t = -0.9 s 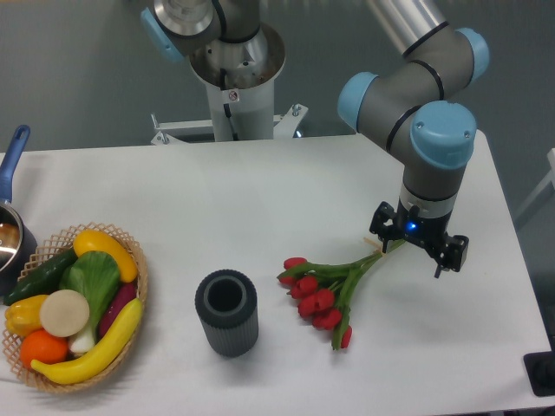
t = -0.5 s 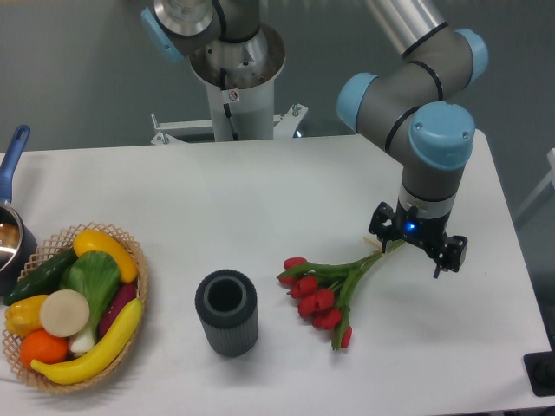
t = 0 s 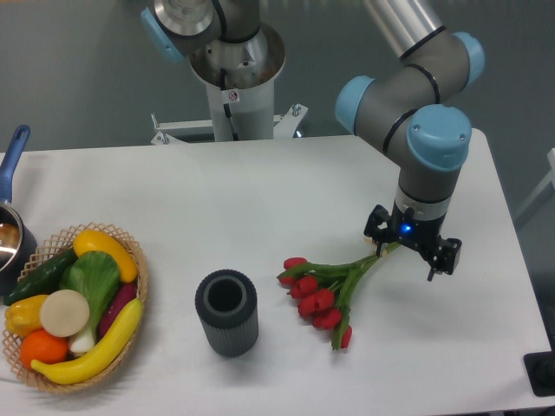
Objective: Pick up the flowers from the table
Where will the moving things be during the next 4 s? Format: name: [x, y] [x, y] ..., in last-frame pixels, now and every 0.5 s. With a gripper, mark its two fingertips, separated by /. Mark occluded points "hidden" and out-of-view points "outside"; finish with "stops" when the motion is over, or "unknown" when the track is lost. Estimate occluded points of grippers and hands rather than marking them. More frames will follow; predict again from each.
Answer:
bunch of red tulips: [338, 284] [338, 284] [338, 284] [338, 284] [338, 284] [343, 290] [362, 296] [385, 301] [396, 305]
gripper: [429, 275]/[382, 253] [416, 276]/[372, 255] [399, 276]/[359, 251] [382, 272]/[346, 245] [371, 272]/[349, 255] [367, 269]/[356, 261] [373, 268]/[367, 264] [409, 269]/[402, 264] [419, 272]/[411, 268]

